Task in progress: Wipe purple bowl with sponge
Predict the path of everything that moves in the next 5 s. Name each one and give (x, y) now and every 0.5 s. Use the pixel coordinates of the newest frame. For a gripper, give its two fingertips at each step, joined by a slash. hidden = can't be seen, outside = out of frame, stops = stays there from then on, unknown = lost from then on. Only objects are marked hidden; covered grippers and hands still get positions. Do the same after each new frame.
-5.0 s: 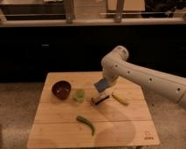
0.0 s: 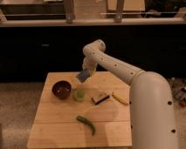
blue sponge: (83, 76) (80, 77) (76, 79) (73, 81) (70, 83) (67, 86) (63, 87) (60, 87) (58, 89) (62, 91) (63, 88)
robot's right gripper: (87, 73)/(86, 72) (86, 73)/(84, 72) (82, 74)/(81, 73) (76, 76)/(75, 75) (72, 79)/(71, 78) (70, 82)/(68, 82) (67, 82)/(65, 81) (62, 81)/(60, 80) (59, 84)/(57, 84) (62, 87)/(60, 87) (65, 84)/(63, 84)

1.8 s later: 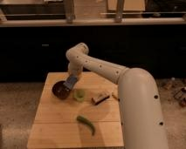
blue sponge: (71, 82) (68, 85) (66, 87) (61, 87) (58, 88) (60, 90) (62, 89) (62, 87) (59, 86) (57, 88) (61, 89)
robot's right gripper: (73, 78)/(72, 77) (71, 82)/(69, 81) (69, 82)/(67, 82) (63, 81)/(61, 81) (59, 82)/(57, 82) (60, 86)/(58, 86) (65, 86)/(63, 85) (63, 82)/(61, 81) (59, 81)/(57, 81) (56, 84)/(54, 84) (62, 86)/(60, 86)

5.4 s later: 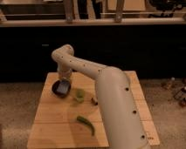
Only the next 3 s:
blue sponge: (63, 87) (63, 84) (61, 85) (58, 87) (60, 86) (63, 86) (63, 85)
dark purple bowl: (61, 88) (61, 88) (61, 88) (61, 88) (63, 88) (64, 88) (65, 89)
robot's right gripper: (65, 83)/(63, 83) (65, 80)/(63, 80) (61, 81)/(59, 80) (58, 83)/(56, 83) (64, 84)/(62, 83) (66, 82)/(64, 82) (63, 81)/(61, 81)

